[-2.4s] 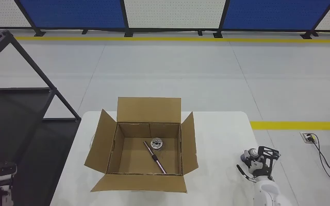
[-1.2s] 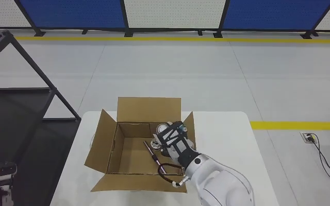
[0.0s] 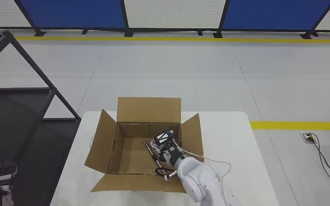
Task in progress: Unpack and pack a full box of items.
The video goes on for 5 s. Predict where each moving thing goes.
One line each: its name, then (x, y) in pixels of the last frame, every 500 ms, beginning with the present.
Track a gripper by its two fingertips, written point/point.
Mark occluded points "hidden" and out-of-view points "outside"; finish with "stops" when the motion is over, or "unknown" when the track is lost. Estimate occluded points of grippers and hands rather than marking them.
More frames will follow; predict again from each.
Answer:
cylindrical metal part: (162, 144) (165, 144) (168, 144) (171, 143) (172, 143) hidden hidden hidden (172, 146) stops
clear tape strip: (93, 141) (93, 141) (93, 141) (94, 141) (95, 140) (97, 138) stops
robot's left gripper: (3, 164)/outside (3, 164)/outside (3, 164)/outside (2, 164)/outside (3, 164)/outside (3, 164)/outside (2, 164)/outside (2, 164)/outside (13, 161)/(0, 178) (48, 164)/(39, 182) (57, 164)/(43, 175)
robot's right gripper: (156, 146)/(163, 142) (156, 146)/(164, 142) (158, 145)/(166, 142) (162, 143)/(169, 140) (159, 144)/(172, 140) (156, 146)/(178, 139) (144, 151)/(174, 135) (141, 160)/(172, 133) (145, 160)/(180, 130) (179, 145)/(207, 128) (192, 138)/(215, 137)

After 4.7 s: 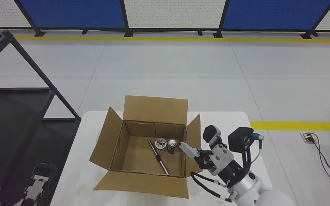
clear tape strip: (99, 137) (99, 137) (99, 137) (99, 137) (104, 137) (115, 138) (125, 142) (127, 143) (127, 147) (126, 151) (125, 151)
robot's left gripper: (48, 164)/(39, 182) (63, 163)/(48, 167) (66, 162)/(53, 164) (66, 162)/(53, 164) (87, 153)/(78, 146) (111, 155)/(107, 145) (125, 158)/(132, 149) (127, 158)/(139, 149) (129, 165)/(143, 158) (130, 169)/(144, 163) (131, 168)/(145, 162)
robot's right gripper: (179, 146)/(207, 128) (191, 143)/(212, 145) (151, 153)/(172, 147) (150, 151)/(171, 147) (146, 147)/(167, 149) (146, 147)/(166, 153) (144, 150)/(164, 155) (146, 150)/(166, 156) (145, 149)/(165, 153) stops

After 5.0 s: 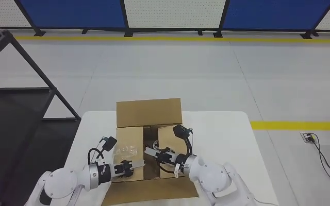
robot's left gripper: (131, 168)/(145, 162) (128, 157)/(135, 154) (61, 146)/(19, 148) (43, 162)/(3, 157) (62, 163)/(56, 153) (69, 157)/(94, 162) (66, 156)/(93, 160) (73, 157)/(107, 166) (85, 154)/(116, 166) (88, 152)/(119, 162) (87, 150)/(118, 158)
robot's right gripper: (145, 149)/(165, 153) (147, 153)/(161, 151) (178, 183)/(166, 165) (180, 163)/(173, 156) stops

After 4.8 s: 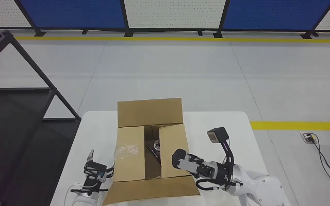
clear tape strip: (126, 151) (126, 151) (126, 151) (126, 151) (121, 149) (117, 151) (112, 152) (107, 154) (103, 155) (98, 156) (93, 158)
robot's left gripper: (89, 150)/(120, 160) (86, 148)/(118, 155) (84, 149)/(117, 153) (93, 146)/(113, 149) (102, 147)/(105, 148) (99, 150)/(99, 150) (90, 153)/(90, 153) (81, 156)/(82, 156) (74, 161)/(74, 160) (69, 161)/(70, 161) (61, 165)/(62, 165)

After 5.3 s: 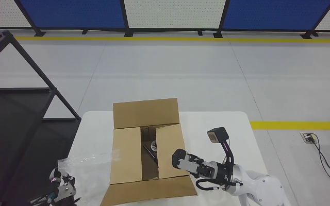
clear tape strip: (89, 160) (90, 160) (90, 161) (91, 161) (93, 160) (96, 159) (96, 158) (94, 156) (93, 153) (90, 155) (89, 160)
robot's left gripper: (57, 167)/(57, 167) (49, 170)/(49, 169) (43, 175)/(67, 163) (35, 184)/(75, 166) (48, 183)/(86, 172) (63, 176)/(99, 175) (71, 164)/(104, 165) (55, 161)/(92, 157) (35, 160)/(75, 150) (31, 168)/(70, 157) (28, 177)/(66, 162)

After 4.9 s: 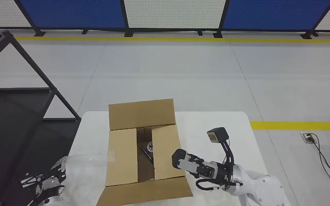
robot's left gripper: (25, 177)/(64, 161) (42, 178)/(78, 166) (51, 183)/(87, 173) (39, 186)/(85, 179) (37, 189)/(84, 195) (30, 177)/(75, 174) (41, 159)/(87, 158) (40, 158)/(85, 156) (25, 147)/(71, 144) (26, 152)/(71, 149) (38, 162)/(80, 161)
robot's right gripper: (180, 163)/(173, 156) (180, 163)/(173, 156) (180, 163)/(173, 156) (171, 172)/(169, 162) (169, 181)/(168, 168) outside outside/(182, 200) outside/(182, 205) outside outside/(172, 189) (155, 190)/(170, 173)

